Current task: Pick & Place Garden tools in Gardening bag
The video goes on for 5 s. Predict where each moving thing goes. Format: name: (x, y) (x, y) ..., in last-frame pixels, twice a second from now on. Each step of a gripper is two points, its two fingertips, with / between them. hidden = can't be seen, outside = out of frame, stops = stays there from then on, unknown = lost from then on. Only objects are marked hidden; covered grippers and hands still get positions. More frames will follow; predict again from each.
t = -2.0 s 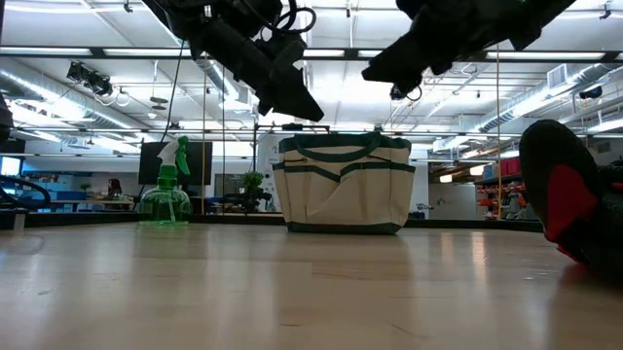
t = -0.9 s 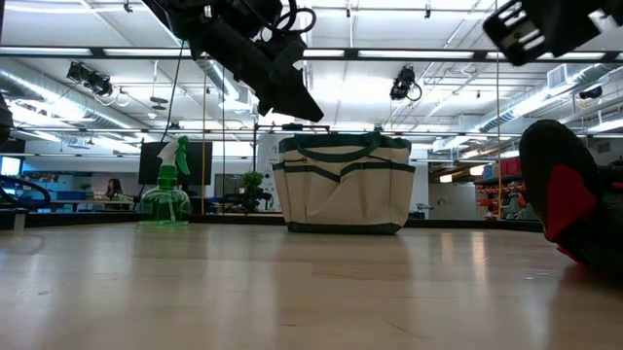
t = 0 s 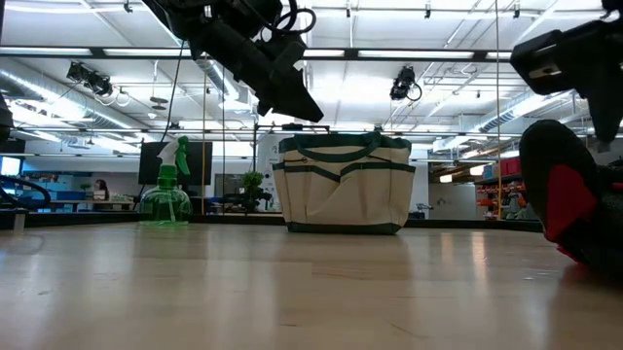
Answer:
black and red gardening gloves: (590, 208) (589, 208) (599, 210) (597, 213) (587, 216) (494, 176) (406, 131) (367, 88) (357, 89) (354, 94) (360, 92)
robot's left gripper: (319, 118)/(322, 116) (319, 118)/(322, 116) (319, 118)/(322, 116) (318, 119)/(321, 117) (318, 120)/(320, 118) (318, 120)/(320, 118) (308, 128)/(311, 127) (298, 135)/(301, 135) (294, 139)/(297, 138) (291, 142)/(294, 142) (303, 131)/(306, 131)
robot's right gripper: outside/(609, 140) outside/(596, 177) outside/(590, 213) outside/(592, 240) outside (532, 188)/(529, 187) (424, 114)/(423, 114) (394, 82)/(393, 82) (377, 89)/(377, 89) (374, 102)/(375, 102) (377, 106)/(378, 106)

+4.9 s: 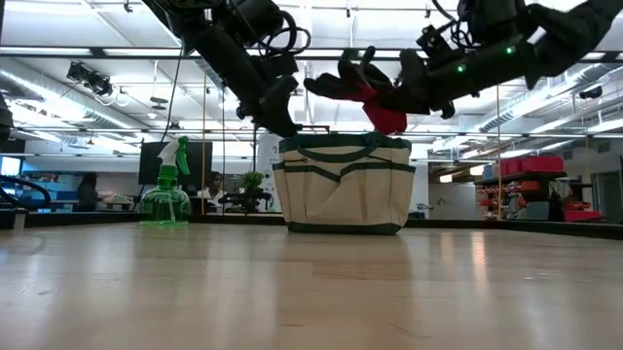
robot's left gripper: (294, 139)/(297, 139) (320, 114)/(323, 112) (337, 85)/(340, 81) (342, 74)/(345, 70) (341, 72)/(349, 60) (358, 89)/(361, 85) (359, 83)/(359, 83) (357, 86)/(357, 86) (355, 90)/(355, 90) stops
robot's right gripper: (379, 105)/(380, 106) (369, 116)/(370, 116) (364, 114)/(365, 114) (363, 113)/(364, 113) (362, 112)/(363, 112) (363, 116)/(364, 116) (362, 115)/(364, 117) (363, 116)/(368, 119) (366, 110)/(372, 114) (367, 118)/(373, 122) (365, 111)/(371, 115)

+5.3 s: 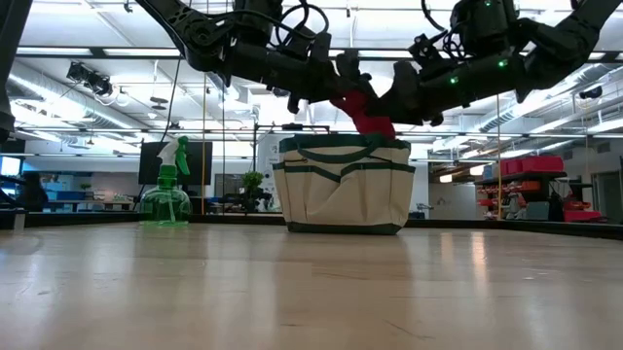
black and red gardening gloves: (361, 100) (363, 95) (364, 99) (367, 103) (371, 107) (379, 111) (388, 127) stops
beige and green canvas bag: (344, 184) (344, 184) (344, 184) (348, 183) (354, 183) stops
robot's left gripper: (354, 90)/(354, 90) (355, 82)/(355, 82) (354, 87)/(354, 87) (361, 104)/(361, 104) (360, 98)/(360, 98) (367, 104)/(367, 104) (386, 127)/(386, 127) (387, 146)/(387, 146) (387, 147)/(388, 146) (384, 154)/(385, 152) (381, 150)/(390, 143)
robot's right gripper: (365, 111)/(374, 116) (366, 113)/(378, 118) (370, 110)/(383, 113) (373, 97)/(386, 101) (373, 96)/(386, 100) (378, 76)/(391, 82) (380, 71)/(392, 77) (380, 74)/(392, 79) stops

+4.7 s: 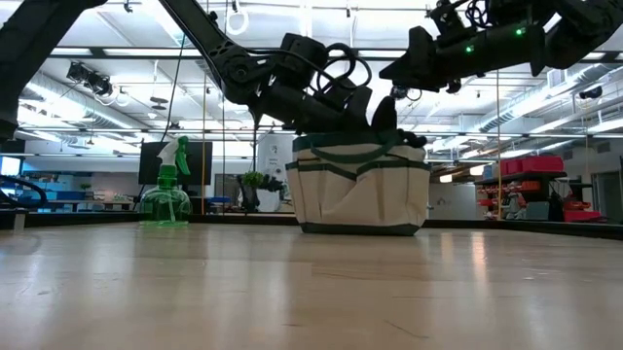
robot's left gripper: (383, 152)/(388, 148) (380, 148)/(389, 142) (378, 147)/(386, 142) (376, 116)/(384, 110) (369, 98)/(377, 92) (319, 111)/(327, 109) (248, 115)/(258, 116) (185, 118)/(197, 119) (151, 125)/(165, 127) (154, 129)/(169, 129) (150, 138)/(165, 140)

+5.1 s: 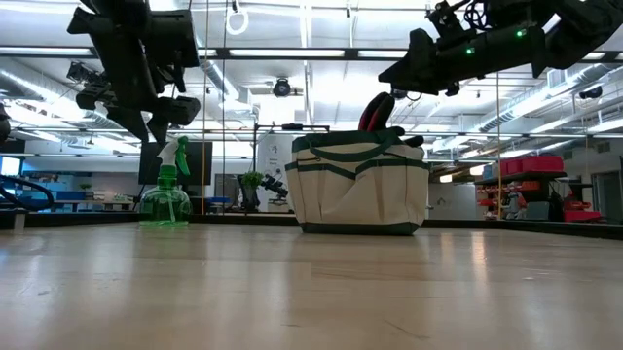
green spray bottle: (166, 190) (166, 190) (166, 190) (169, 190) (176, 190) (186, 190) (196, 190) (206, 190) (217, 190) (224, 190) (225, 190)
robot's left gripper: (149, 140)/(164, 143) (141, 167)/(155, 170) (152, 175)/(165, 177) (160, 172)/(173, 174) (173, 175)/(185, 176) (188, 174)/(199, 175) (191, 174)/(201, 175) (194, 174)/(207, 174) (211, 183)/(223, 183) (217, 176)/(229, 174) (220, 174)/(231, 174)

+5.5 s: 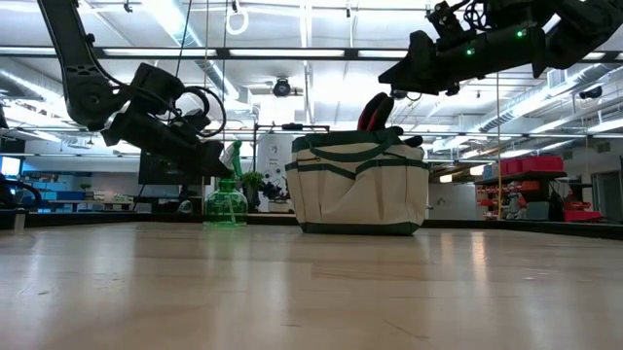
green spray bottle: (227, 190) (225, 190) (224, 190) (224, 189) (227, 189) (230, 189) (247, 162) (273, 117) (299, 73) (313, 80) (325, 100)
robot's left gripper: (219, 174)/(230, 174) (221, 172)/(231, 173) (215, 175)/(226, 177) (215, 173)/(229, 175) (229, 190)/(242, 193) (241, 180)/(247, 180) (252, 160)/(258, 158) (270, 87)/(273, 80) (305, 48)/(308, 38) (344, 65)/(350, 59) (348, 87)/(354, 83)

